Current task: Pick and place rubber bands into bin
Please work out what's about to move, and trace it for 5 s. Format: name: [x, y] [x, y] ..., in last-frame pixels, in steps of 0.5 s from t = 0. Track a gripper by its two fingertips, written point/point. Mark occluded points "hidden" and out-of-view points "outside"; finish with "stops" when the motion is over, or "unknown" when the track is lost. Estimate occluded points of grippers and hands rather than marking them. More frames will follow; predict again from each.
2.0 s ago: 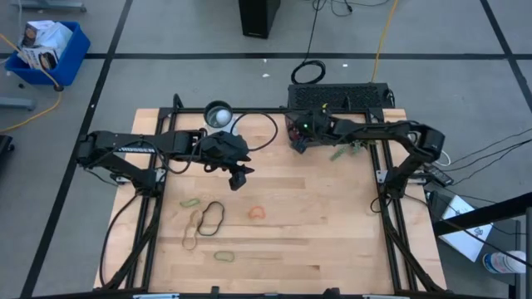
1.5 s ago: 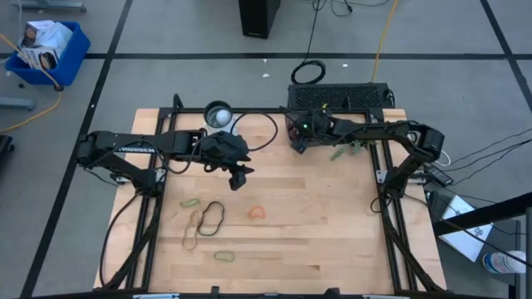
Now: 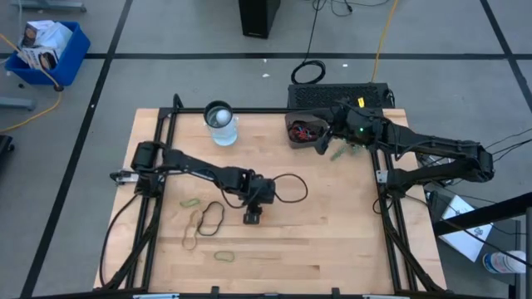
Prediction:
orange rubber band: [257, 213] [258, 212] [258, 212] hidden [261, 159] [267, 163] [270, 163] [270, 163] [272, 163] [273, 161] [283, 146]
robot's left gripper: [262, 201]/[261, 211] [261, 204]/[260, 210] [260, 206]/[260, 206] [255, 165]/[255, 165] [265, 150]/[265, 150] [272, 153]/[272, 153] [273, 153]/[273, 154] [273, 153]/[273, 154] [273, 152]/[273, 155] [270, 152]/[271, 160] [254, 154]/[256, 164]
robot's right gripper: [307, 122]/[313, 115] [308, 123]/[313, 115] [310, 127]/[315, 119] [308, 133]/[312, 125] [293, 153]/[293, 144] [274, 172]/[273, 161] [269, 172]/[268, 163] [269, 168]/[269, 168] [271, 167]/[271, 166] [272, 164]/[272, 164] [278, 142]/[278, 142]

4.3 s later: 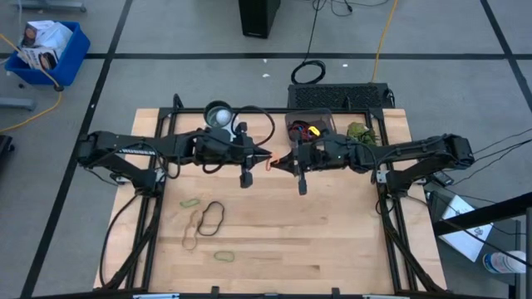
orange rubber band: [272, 163] [274, 159] [296, 126] hidden hidden [310, 129] [308, 129] stops
robot's left gripper: [272, 153]/[272, 156] [259, 152]/[260, 162] [254, 155]/[256, 165] [254, 154]/[256, 165] [254, 154]/[256, 165] [254, 154]/[256, 165] [254, 157]/[256, 167] [233, 187]/[232, 197] [223, 200]/[221, 210] [217, 200]/[215, 209] [218, 201]/[216, 209]
robot's right gripper: [272, 164]/[272, 164] [273, 160]/[273, 160] [295, 118]/[295, 118] [316, 117]/[316, 117] [315, 125]/[315, 125] [315, 127]/[316, 126] [313, 130]/[318, 125] [310, 127]/[315, 121] stops

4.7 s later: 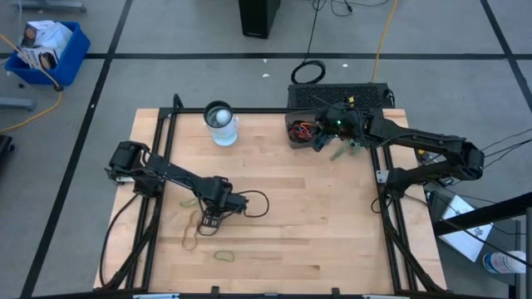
black rubber band: [211, 218] [211, 219] [212, 220] [233, 210] [265, 181] [274, 162] [273, 161] [272, 162] [273, 164] [275, 165] [280, 156]
robot's left gripper: [217, 200]/[215, 209] [217, 203]/[216, 207] [221, 206]/[221, 207] [240, 201]/[240, 201] [268, 163]/[268, 164] [277, 151]/[277, 151] [277, 149]/[277, 150] [276, 147]/[276, 149] [276, 147]/[276, 149] [276, 147]/[276, 149] [273, 146]/[274, 156]
robot's right gripper: [310, 126]/[315, 120] [310, 126]/[315, 120] [310, 126]/[315, 120] [310, 126]/[315, 120] [293, 154]/[294, 146] [284, 164]/[283, 156] [272, 171]/[271, 164] stops

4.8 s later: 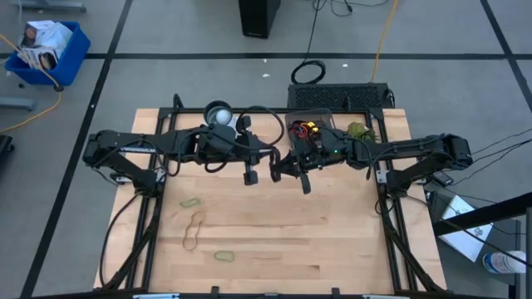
black rubber band: [275, 164] [286, 146] [298, 127] [303, 131] hidden hidden hidden [301, 133] stops
robot's left gripper: [276, 147]/[276, 150] [260, 152]/[262, 167] [245, 166]/[248, 179] [246, 164]/[249, 177] [246, 163]/[249, 177] [246, 163]/[249, 177] [246, 164]/[249, 177] [239, 171]/[241, 185] [233, 210]/[232, 224] [236, 240]/[232, 254] [230, 246]/[226, 260]
robot's right gripper: [271, 168]/[271, 168] [275, 166]/[275, 166] [293, 118]/[293, 118] [301, 120]/[301, 120] [303, 126]/[303, 126] [302, 131]/[303, 130] [299, 133]/[305, 128] [297, 131]/[302, 124] [309, 121]/[315, 113] stops

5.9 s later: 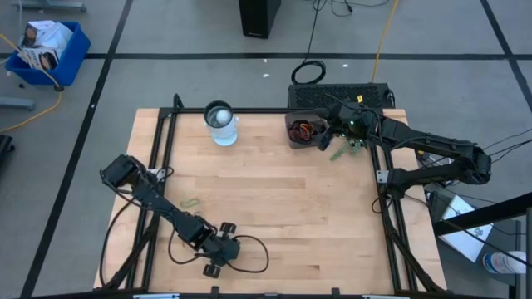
light green rubber band: hidden hidden hidden [248, 250] [266, 177] [274, 155] [271, 159] [271, 162] [272, 162] hidden hidden
robot's left gripper: [229, 257]/[228, 259] [233, 257]/[233, 258] [234, 261]/[234, 261] [248, 248]/[248, 248] [268, 171]/[268, 171] [273, 152]/[273, 152] [273, 153]/[273, 153] [273, 152]/[273, 153] [272, 151]/[273, 154] [271, 148]/[274, 157] [266, 157]/[269, 170]
robot's right gripper: [312, 123]/[318, 116] [312, 123]/[318, 116] [312, 123]/[318, 116] [312, 123]/[318, 115] [300, 140]/[302, 132] [287, 159]/[287, 149] [272, 171]/[272, 161] [269, 173]/[269, 166] [269, 170]/[269, 169] [269, 170]/[269, 170] [282, 152]/[282, 152]

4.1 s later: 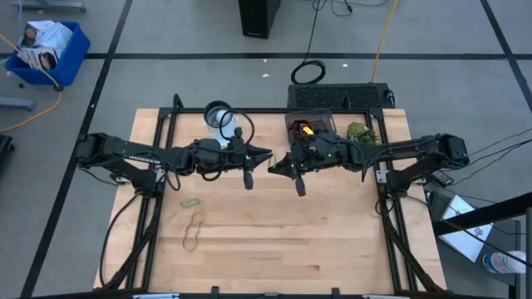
light green rubber band: [273, 162] hidden hidden hidden hidden hidden [311, 125] [309, 129] hidden hidden hidden
robot's left gripper: [272, 151]/[273, 154] [271, 147]/[274, 159] [263, 160]/[266, 173] [260, 160]/[264, 172] [261, 160]/[265, 172] [261, 160]/[265, 172] [261, 161]/[265, 173] [239, 182]/[241, 195] [206, 197]/[205, 211] [201, 204]/[199, 217] [200, 209]/[198, 220]
robot's right gripper: [269, 170]/[269, 170] [269, 170]/[269, 170] [289, 141]/[289, 141] [313, 115]/[313, 115] [311, 128]/[311, 128] [312, 134]/[313, 133] [309, 132]/[315, 128] [311, 122]/[317, 117] [313, 126]/[319, 122] [302, 125]/[307, 120] [301, 127]/[306, 121]

